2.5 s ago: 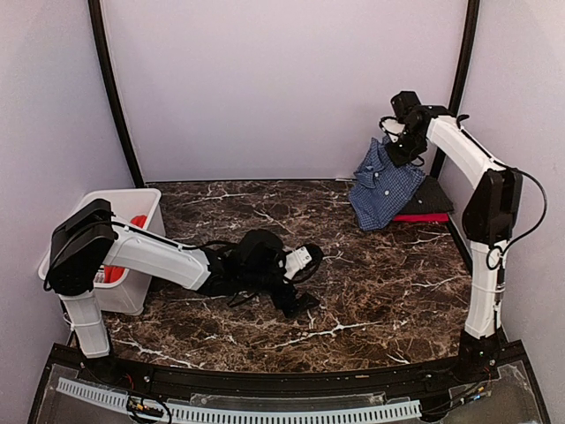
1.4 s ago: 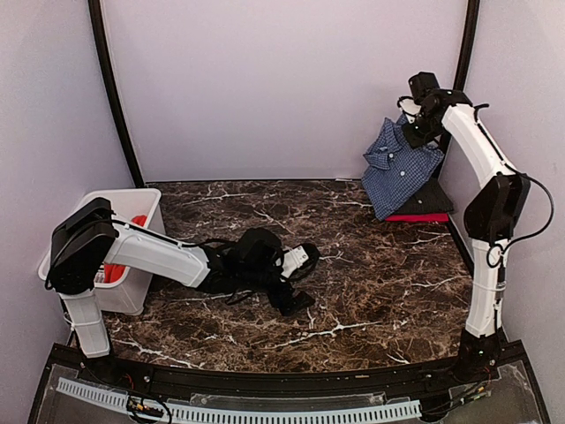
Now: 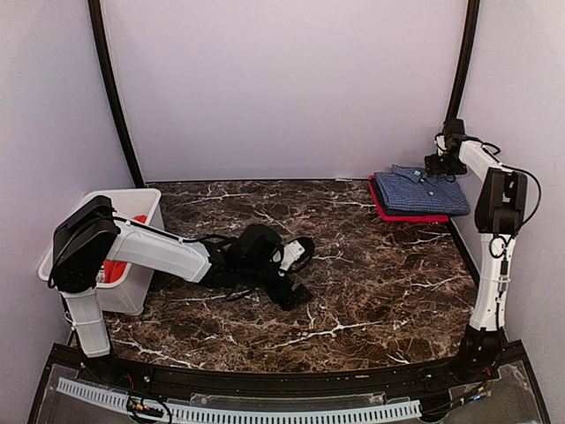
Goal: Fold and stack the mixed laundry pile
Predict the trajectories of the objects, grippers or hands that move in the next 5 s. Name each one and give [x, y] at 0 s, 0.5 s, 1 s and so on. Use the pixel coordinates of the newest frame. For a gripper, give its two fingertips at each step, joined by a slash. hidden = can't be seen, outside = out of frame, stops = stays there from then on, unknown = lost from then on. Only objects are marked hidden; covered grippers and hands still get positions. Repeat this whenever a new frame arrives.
red T-shirt: [124, 251] [124, 251] [124, 251] [125, 251] [126, 250] [126, 246] [116, 218] [233, 171] [319, 284] [329, 289] [325, 272]
robot's left gripper: [291, 273]/[311, 297] [285, 265]/[308, 287] [266, 247]/[292, 261] [225, 177]/[256, 176] [104, 230]/[130, 207] [125, 267]/[142, 251] [109, 195]/[110, 194] [232, 103]/[234, 103] [225, 221]/[250, 225] [236, 271]/[256, 275] [241, 267]/[244, 268]
robot's right gripper: [428, 172]/[452, 169] [418, 151]/[439, 153] [379, 193]/[398, 193] [373, 130]/[399, 127] [372, 127]/[397, 124] [369, 144]/[393, 143] [364, 161]/[383, 163] [364, 156]/[382, 158] [366, 189]/[383, 188] [351, 262]/[374, 257] [362, 252]/[372, 249]

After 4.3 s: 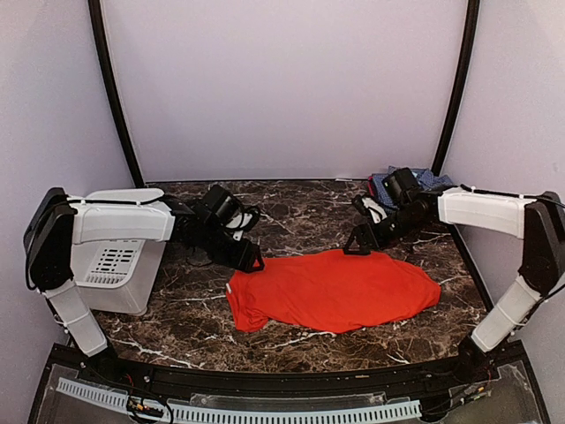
red T-shirt: [329, 290] [328, 287] [320, 240] [313, 236] [308, 240] [306, 244] [292, 266] [291, 290] [291, 295] [291, 295] [285, 283]
robot's left gripper: [242, 262]/[262, 266] [237, 270]/[250, 272] [242, 230]/[243, 230] [204, 212]/[225, 221] [226, 220]/[249, 225] [231, 234]/[243, 236] [222, 249]/[222, 249] [226, 293]/[242, 306] [216, 240]/[235, 240] [227, 246]/[233, 246] [219, 204]/[219, 204]
robot's right gripper: [345, 251]/[365, 247] [356, 257]/[381, 250] [363, 210]/[363, 210] [363, 223]/[382, 218] [359, 238]/[378, 235] [357, 249]/[366, 248] [377, 247]/[378, 247] [375, 277]/[399, 285] [367, 255]/[393, 261] [377, 261]/[394, 264] [388, 241]/[388, 241]

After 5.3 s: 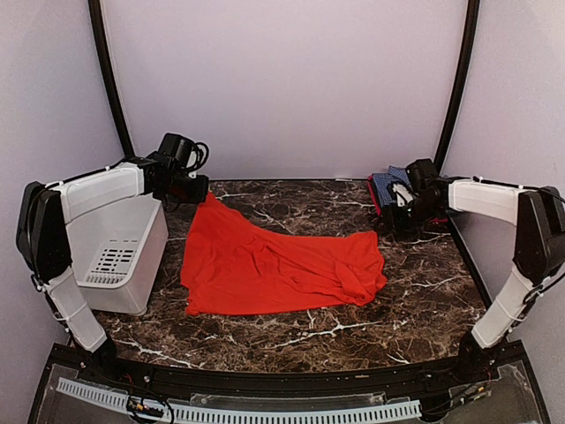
red T-shirt: [275, 264] [275, 267] [276, 263] [284, 243] [292, 223] [300, 189] [304, 131] [295, 180] [299, 152] [292, 153] [291, 233]
robot's left gripper: [204, 196]/[204, 196] [205, 209]/[205, 209] [205, 209]/[205, 209] [208, 209]/[208, 209] [209, 206]/[209, 206] [191, 126]/[191, 126] [136, 39]/[136, 39] [154, 47]/[154, 47] [159, 47]/[159, 47] [77, 33]/[77, 33] [131, 64]/[131, 64]
robot's right gripper: [375, 228]/[392, 230] [371, 236]/[383, 238] [368, 234]/[378, 233] [367, 235]/[375, 234] [377, 222]/[377, 222] [413, 127]/[413, 127] [473, 49]/[473, 49] [447, 70]/[448, 70] [453, 54]/[453, 54] [527, 59]/[527, 59] [454, 101]/[454, 101]

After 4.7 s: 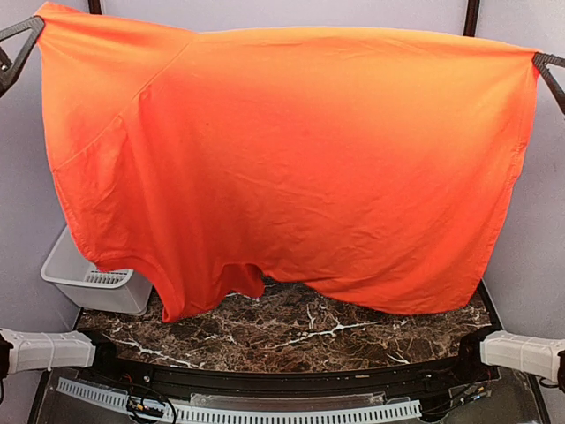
red T-shirt: [286, 162] [294, 283] [301, 277] [304, 264] [305, 257] [293, 264] [286, 272] stops
robot's left gripper: [50, 20]/[50, 20] [191, 137]/[191, 137] [231, 177]/[232, 178] [212, 174]/[234, 177] [237, 240]/[258, 247] [204, 278]/[222, 282] [183, 282]/[204, 286] [209, 253]/[230, 257] [209, 260]/[230, 265] [227, 278]/[246, 286] [224, 312]/[244, 322]
robot's right gripper: [529, 55]/[529, 55] [412, 162]/[412, 162] [384, 191]/[386, 190] [383, 177]/[401, 174] [364, 222]/[380, 220] [351, 275]/[366, 274] [350, 303]/[365, 303] [375, 221]/[386, 223] [376, 224]/[385, 224] [377, 230]/[379, 230] [381, 223]/[382, 223]

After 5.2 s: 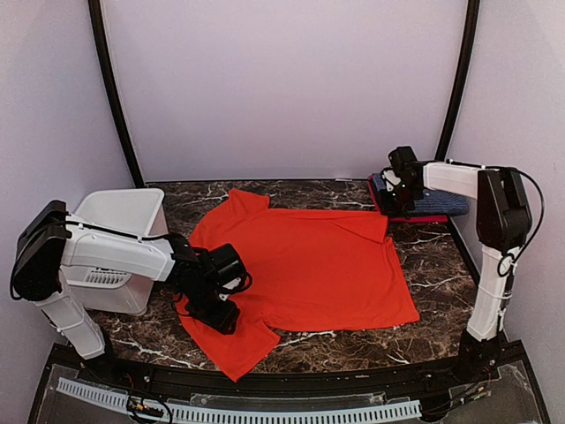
red T-shirt: [287, 273] [294, 285] [291, 288] [291, 288] [283, 277] [277, 267] [276, 266] [276, 265] [277, 267] [278, 269] [279, 272]
robot's left gripper: [215, 323]/[234, 332] [203, 349]/[222, 356] [229, 260]/[251, 261] [238, 208]/[247, 208] [215, 211]/[221, 211] [194, 208]/[200, 208] [192, 207]/[202, 207] [195, 166]/[215, 165] [207, 251]/[229, 254] [194, 296]/[217, 297] [182, 293]/[206, 292]
robot's right gripper: [385, 212]/[385, 212] [385, 196]/[385, 196] [376, 202]/[376, 202] [376, 202]/[376, 202] [371, 192]/[371, 192] [362, 194]/[362, 194] [356, 188]/[367, 181] [342, 172]/[365, 161] [350, 256]/[373, 249] [353, 279]/[373, 280] [365, 292]/[385, 295]

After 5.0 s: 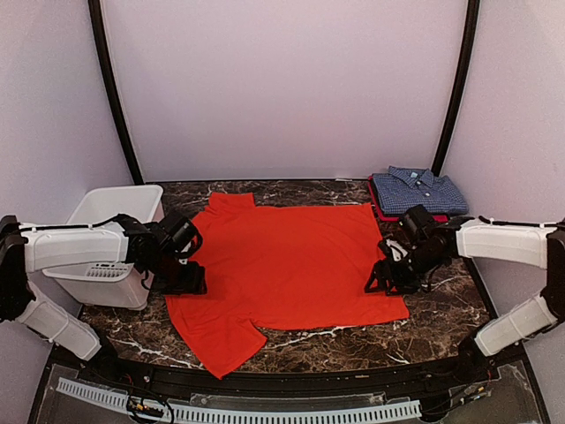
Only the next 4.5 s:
robot's left gripper: [183, 292]/[206, 291] [193, 313]/[214, 314] [183, 320]/[204, 315] [177, 322]/[198, 316] [175, 324]/[196, 317] [179, 317]/[199, 309] [179, 319]/[198, 312] [177, 320]/[196, 314] [173, 336]/[192, 331] [177, 330]/[197, 324]
robot's right gripper: [366, 290]/[385, 293] [378, 313]/[395, 316] [400, 303]/[414, 312] [400, 307]/[411, 313] [395, 312]/[405, 316] [398, 318]/[408, 323] [400, 320]/[400, 320] [399, 313]/[399, 313] [399, 309]/[410, 316] [402, 316]/[412, 321]

